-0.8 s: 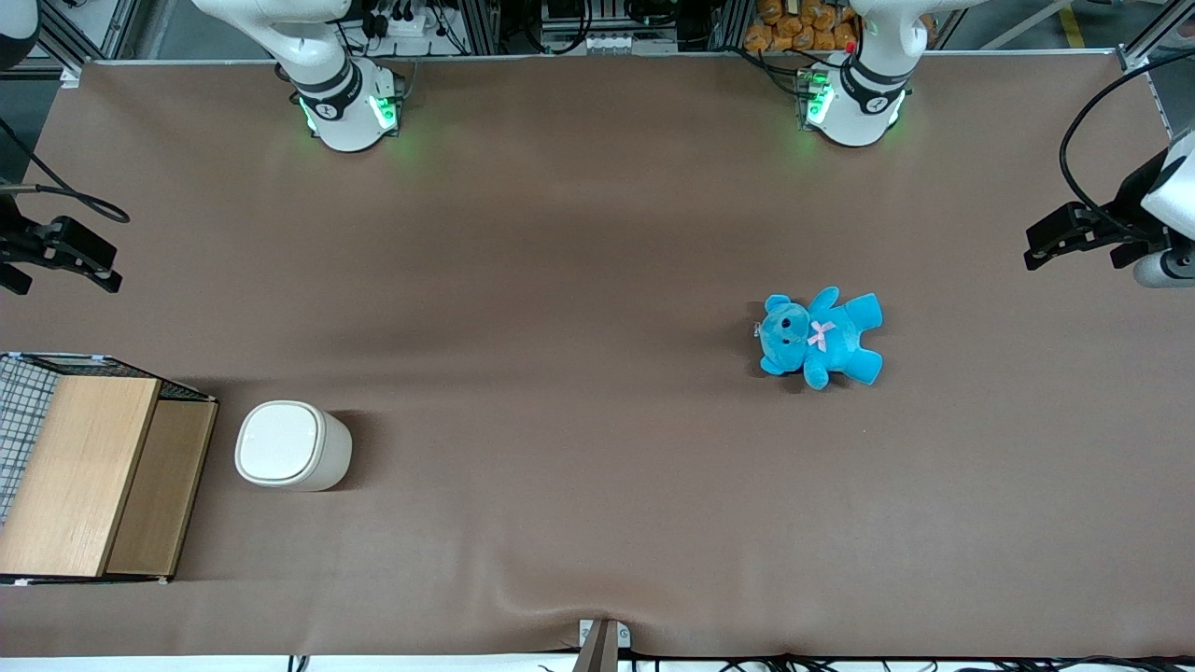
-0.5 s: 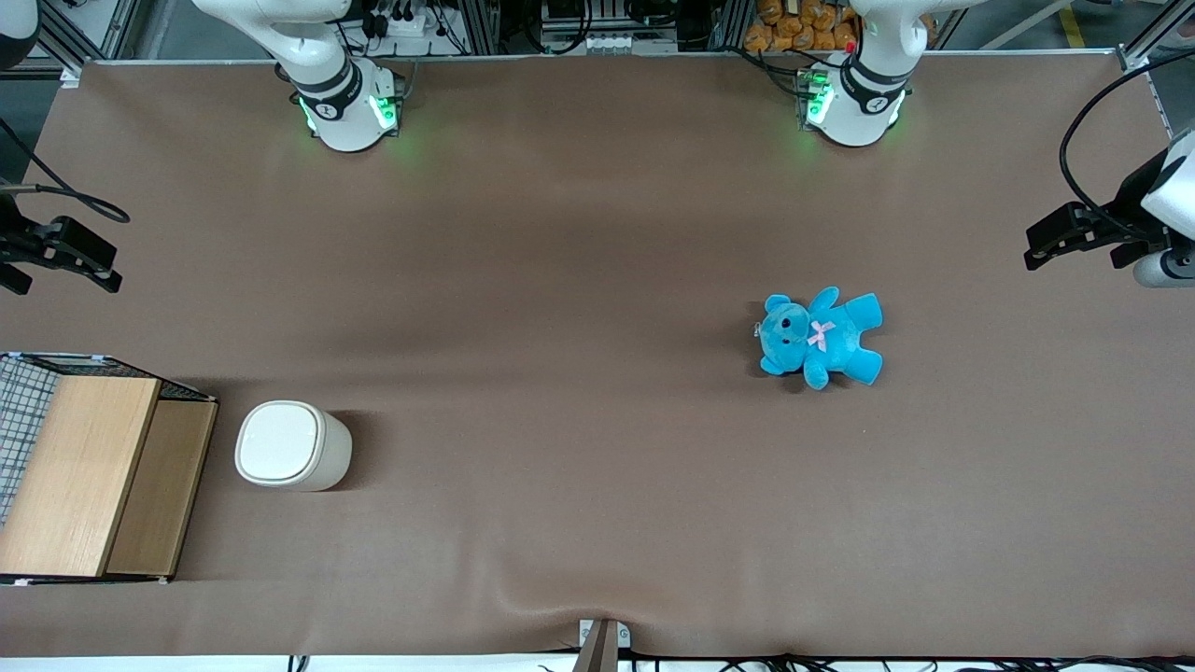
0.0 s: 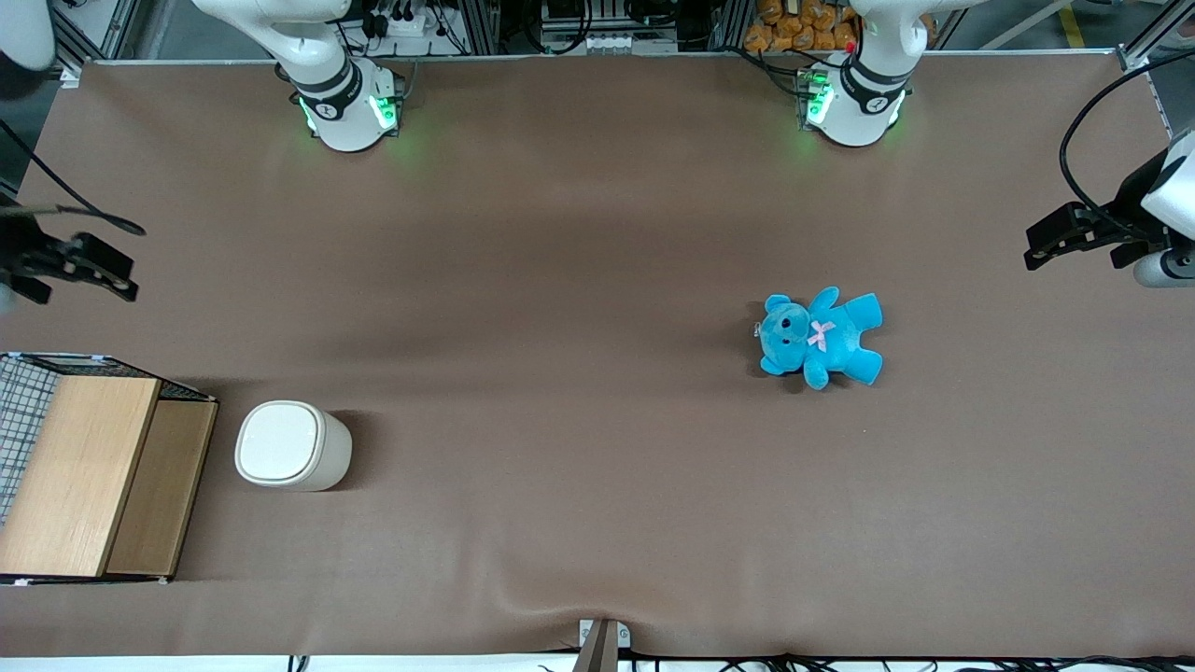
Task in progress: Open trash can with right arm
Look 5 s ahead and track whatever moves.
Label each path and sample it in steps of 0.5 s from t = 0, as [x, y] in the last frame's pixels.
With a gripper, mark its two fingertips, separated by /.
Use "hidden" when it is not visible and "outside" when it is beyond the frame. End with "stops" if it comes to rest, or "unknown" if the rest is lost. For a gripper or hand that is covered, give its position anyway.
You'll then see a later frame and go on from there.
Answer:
gripper: [54, 298]/[133, 296] [125, 364]/[192, 361] [199, 405]/[225, 403] [235, 427]/[235, 427] [246, 437]/[247, 437] [249, 441]/[249, 441] [250, 445]/[251, 445] [241, 434]/[242, 434] [203, 418]/[236, 414] [122, 368]/[190, 362] [62, 309]/[135, 301]

